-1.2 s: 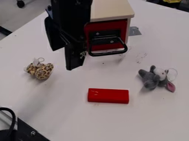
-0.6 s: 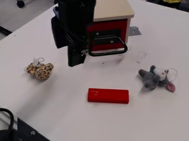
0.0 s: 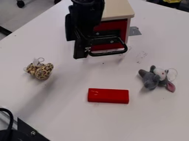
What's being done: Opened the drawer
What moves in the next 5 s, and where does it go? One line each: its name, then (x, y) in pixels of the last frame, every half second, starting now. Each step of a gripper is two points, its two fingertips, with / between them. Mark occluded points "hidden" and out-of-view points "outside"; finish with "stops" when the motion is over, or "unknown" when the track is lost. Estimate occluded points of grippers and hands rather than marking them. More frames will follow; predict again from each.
red drawer with black handle: (104, 30) (104, 30) (104, 30) (104, 30) (104, 30) (104, 30) (104, 30) (104, 30) (105, 33) (106, 39) (106, 44)
black robot gripper: (80, 57)/(71, 40) (92, 54)/(86, 38) (106, 54)/(99, 39) (115, 54)/(108, 39) (109, 57)/(104, 42) (107, 62)/(102, 46) (107, 62)/(103, 49) (108, 60)/(105, 53) (109, 63)/(108, 58) (112, 72)/(110, 67) (112, 79)/(110, 74)

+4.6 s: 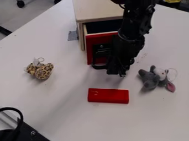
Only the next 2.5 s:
red drawer with black handle: (106, 40) (106, 45) (106, 49) (107, 53) stops
black robot gripper: (112, 73)/(110, 68) (111, 80)/(110, 75) (111, 88)/(109, 82) (112, 93)/(111, 86) (112, 94)/(109, 82) (110, 96)/(105, 79)

